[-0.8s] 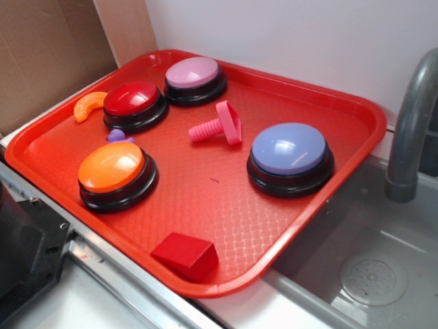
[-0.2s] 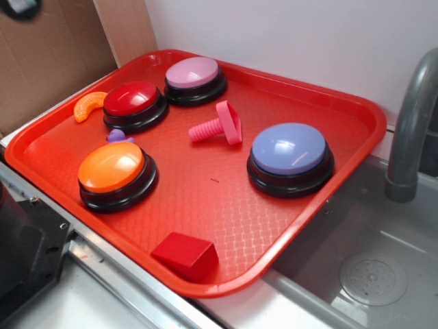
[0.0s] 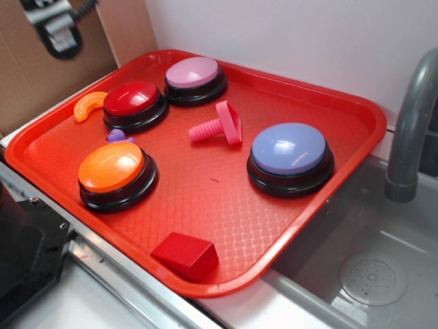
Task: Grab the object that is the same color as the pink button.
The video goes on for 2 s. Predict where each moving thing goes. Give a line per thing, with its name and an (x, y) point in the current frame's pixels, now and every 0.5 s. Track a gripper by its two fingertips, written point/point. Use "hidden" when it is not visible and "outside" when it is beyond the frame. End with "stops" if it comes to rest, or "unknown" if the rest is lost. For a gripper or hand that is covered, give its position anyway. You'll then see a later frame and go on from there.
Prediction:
pink toy screw: (219, 126) (219, 126) (219, 126) (208, 120) (197, 115)
robot's right gripper: (63, 26)/(80, 46) (151, 73)/(154, 106) (209, 117)/(212, 152) (232, 126)/(234, 152) (221, 128)/(224, 145)

